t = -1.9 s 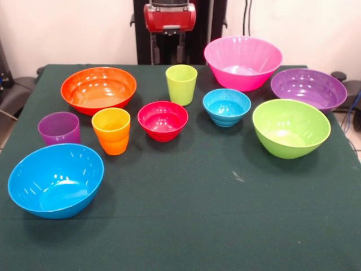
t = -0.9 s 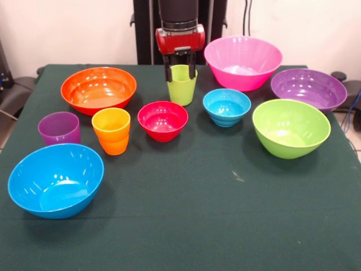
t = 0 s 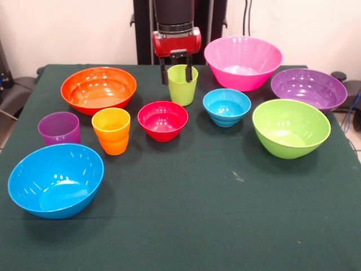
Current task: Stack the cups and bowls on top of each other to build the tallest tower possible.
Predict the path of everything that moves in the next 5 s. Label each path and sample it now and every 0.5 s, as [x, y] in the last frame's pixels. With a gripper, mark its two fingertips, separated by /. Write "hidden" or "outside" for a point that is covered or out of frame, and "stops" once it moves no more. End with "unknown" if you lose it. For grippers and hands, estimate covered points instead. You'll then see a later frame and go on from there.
gripper: [190, 81]/[173, 83] [184, 82]/[166, 83] [179, 81]/[162, 83] [179, 81]/[162, 83] [175, 78]/[157, 80] [169, 74]/[151, 75] [166, 72]/[147, 72] [169, 71]/[150, 72] [174, 69]/[156, 70] [175, 67]/[156, 67] [174, 66]/[155, 67]

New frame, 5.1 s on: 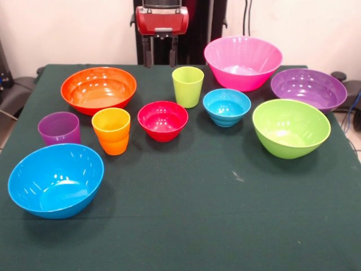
gripper: [172, 66]/[154, 66] [170, 66]/[151, 67] [170, 65]/[152, 66] [176, 58]/[159, 59] [182, 53]/[165, 54] [187, 53]/[170, 54] [193, 56]/[177, 58] [193, 57]/[177, 59] [189, 57]/[173, 59] [184, 56]/[167, 58] [182, 55]/[165, 56]

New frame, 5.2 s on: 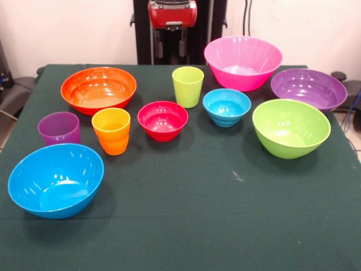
light green cup: [188, 86] [188, 86] [188, 86] [188, 86] [188, 86] [189, 85] [188, 85] [187, 83] [183, 77] [177, 64] [180, 58]
gripper: [182, 55]/[165, 56] [183, 57]/[167, 58] [187, 63]/[170, 65] [190, 69]/[174, 71] [192, 74]/[176, 77] [192, 78]/[176, 81] [179, 81]/[179, 81] [176, 81]/[176, 81] [172, 75]/[172, 75] [165, 61]/[165, 61] [167, 53]/[167, 53]

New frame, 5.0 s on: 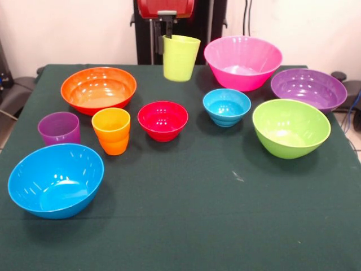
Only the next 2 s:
light green cup: [180, 58] [189, 54] [199, 51] [209, 53] [213, 54]
gripper: [167, 53]/[167, 53] [174, 51]/[174, 51] [185, 48]/[185, 48] [195, 49]/[195, 49] [202, 56]/[202, 56]

